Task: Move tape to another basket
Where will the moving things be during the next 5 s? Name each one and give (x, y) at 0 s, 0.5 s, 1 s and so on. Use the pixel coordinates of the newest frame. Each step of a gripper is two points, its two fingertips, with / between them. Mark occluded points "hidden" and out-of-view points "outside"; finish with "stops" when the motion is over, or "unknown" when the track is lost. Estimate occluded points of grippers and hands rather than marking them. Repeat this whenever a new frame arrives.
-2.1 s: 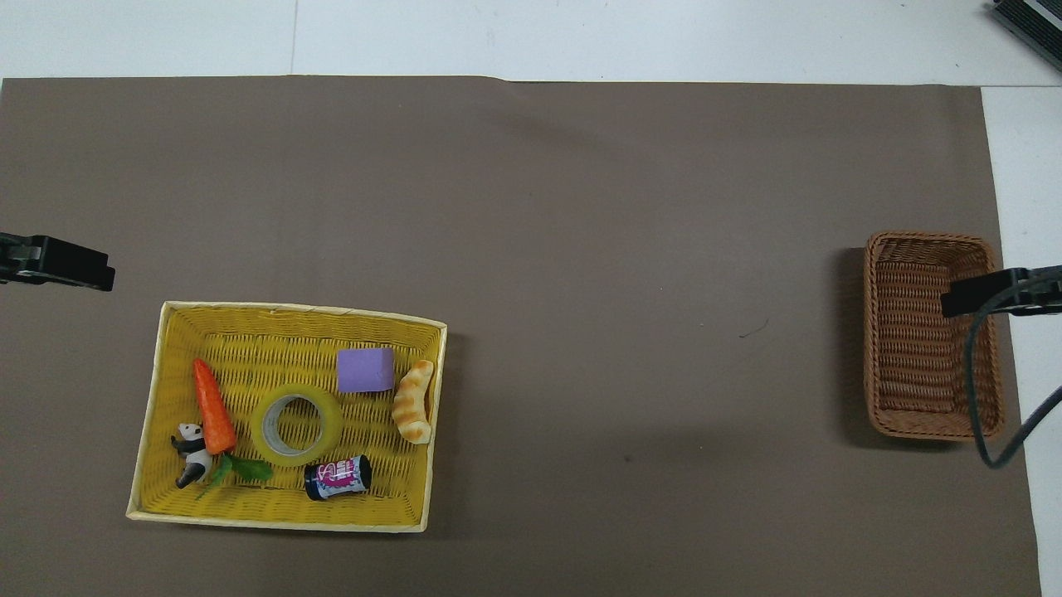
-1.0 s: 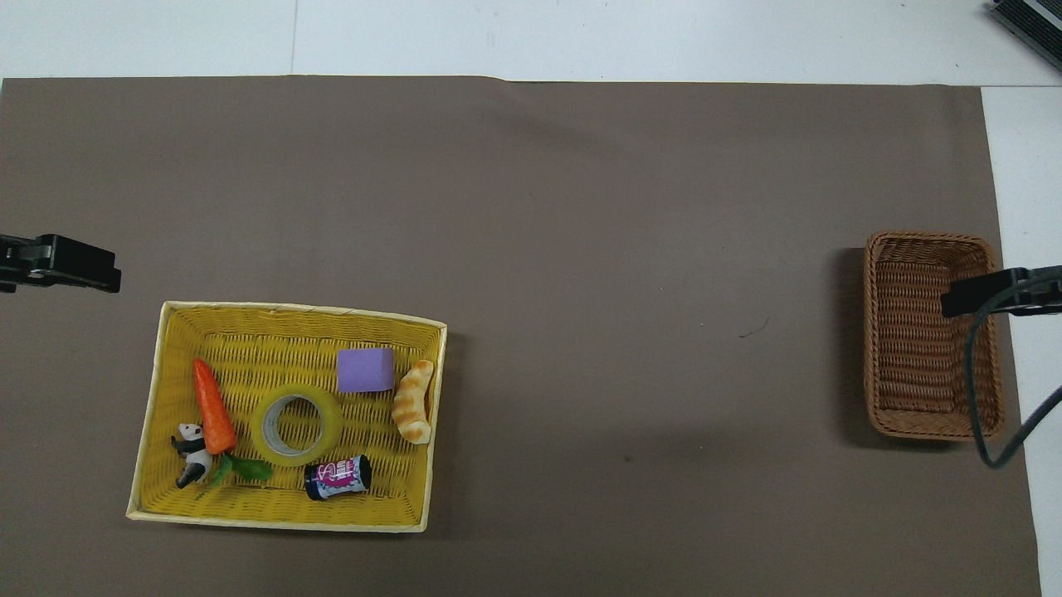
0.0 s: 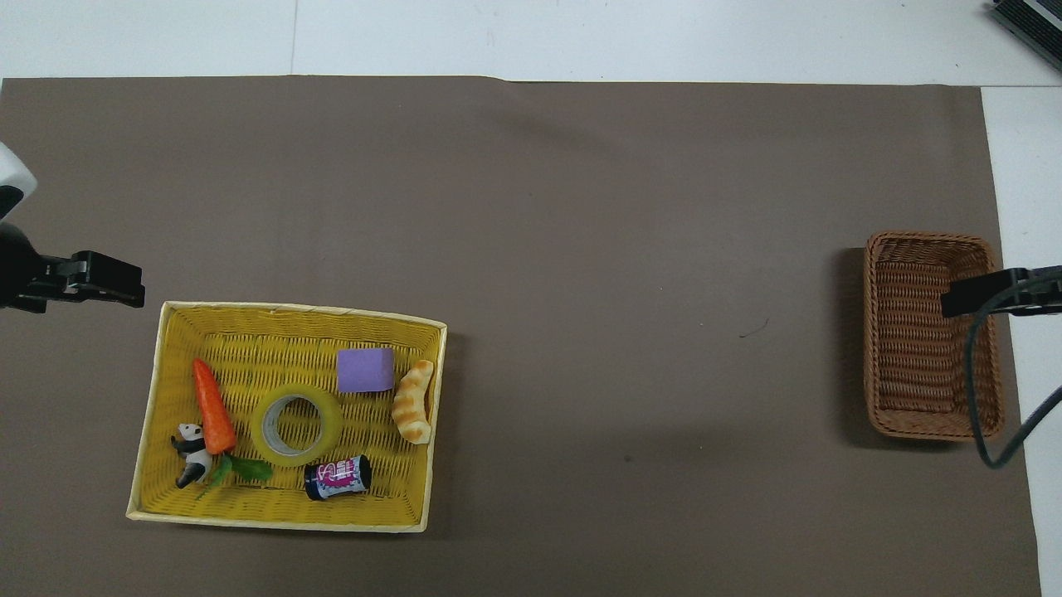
yellow tape roll: (295, 425) (295, 425) (295, 425) (295, 425) (295, 425) (306, 426) (285, 391) (316, 360) (397, 340) (477, 344) (505, 347)
robot's left gripper: (132, 294)/(39, 301) (135, 297)/(41, 303) (167, 311)/(82, 319) (228, 365)/(157, 378) (286, 411)/(231, 424) (281, 429)/(266, 433) (244, 381)/(227, 386) (255, 341)/(238, 346) (388, 350)/(371, 357) (468, 355)/(452, 363) (474, 356)/(459, 364)
robot's right gripper: (1045, 301)/(948, 303) (1045, 301)/(948, 303) (1045, 301)/(948, 303) (1044, 301)/(947, 304) (1043, 297)/(945, 300) (1055, 297)/(957, 298) (1032, 295)/(935, 299) (898, 300)/(812, 315) (783, 371)/(711, 373) (681, 387)/(622, 379) (654, 370)/(604, 369)

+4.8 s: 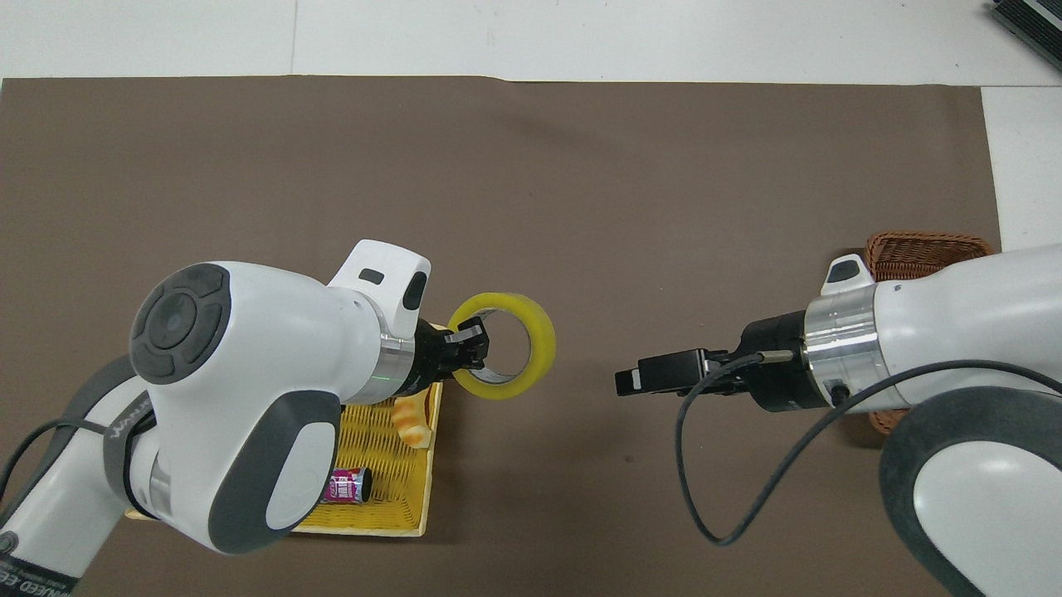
yellow tape roll: (501, 345) (513, 351) (531, 360) (549, 360) (557, 342) (605, 310) (649, 297) (809, 323) (929, 348) (951, 343) (940, 341)
robot's left gripper: (474, 356)/(459, 364) (487, 362)/(472, 370) (523, 382)/(507, 390) (526, 374)/(511, 383) (531, 363)/(507, 378) (512, 328)/(453, 372) (361, 285)/(299, 319) (210, 291)/(131, 300) (165, 280)/(76, 281) stops
robot's right gripper: (673, 383)/(618, 382) (596, 354)/(549, 347) (583, 352)/(539, 342) (579, 344)/(550, 337) (578, 344)/(553, 337) (604, 319)/(603, 319) (677, 309)/(677, 309) (829, 317)/(829, 317) (969, 345)/(969, 345) (955, 328)/(955, 328) (946, 330)/(946, 330)

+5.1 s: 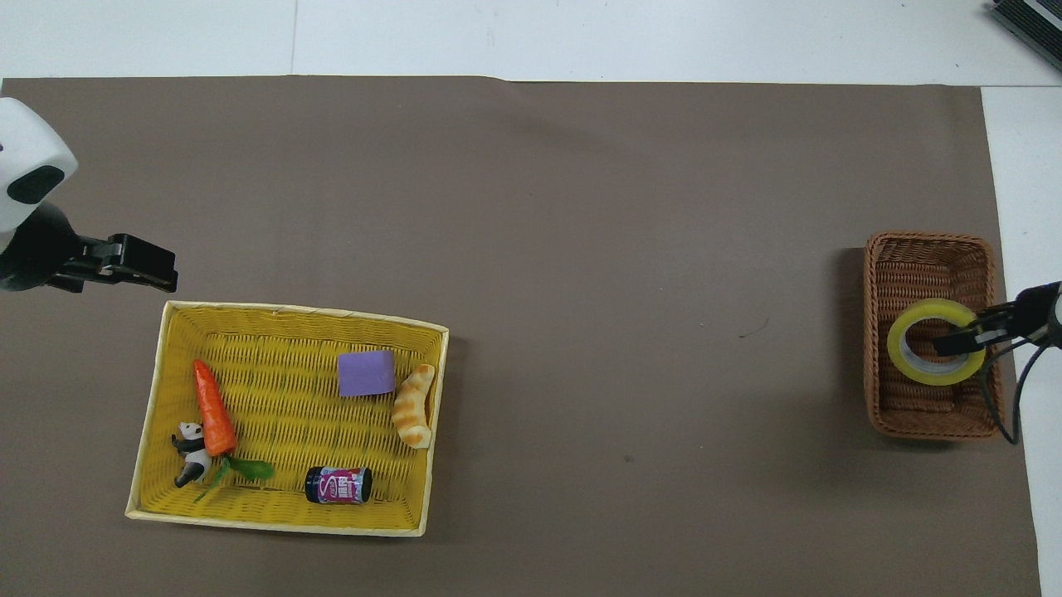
robot's right gripper: (939, 332)/(939, 332) (969, 305)/(938, 319) (1009, 219)/(952, 244) (1011, 186)/(945, 209) (965, 218)/(886, 235) (924, 251)/(837, 254) (1053, 272)/(947, 265) (1060, 323)/(952, 315) (1058, 310)/(952, 303) (1059, 312)/(954, 304) outside/(985, 312)

